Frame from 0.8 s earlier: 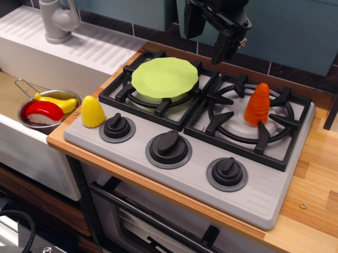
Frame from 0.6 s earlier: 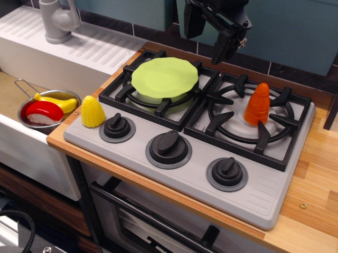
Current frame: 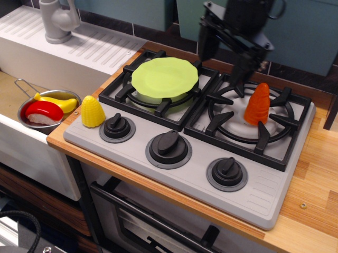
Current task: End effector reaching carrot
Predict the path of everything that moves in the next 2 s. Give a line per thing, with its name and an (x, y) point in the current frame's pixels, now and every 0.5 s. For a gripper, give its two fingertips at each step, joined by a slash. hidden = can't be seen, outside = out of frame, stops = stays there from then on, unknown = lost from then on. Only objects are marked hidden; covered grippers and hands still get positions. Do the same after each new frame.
black robot gripper: (204, 59)/(234, 87) (220, 80)/(253, 108) (237, 82)/(270, 112) (238, 94)/(269, 124) (237, 99)/(267, 128)

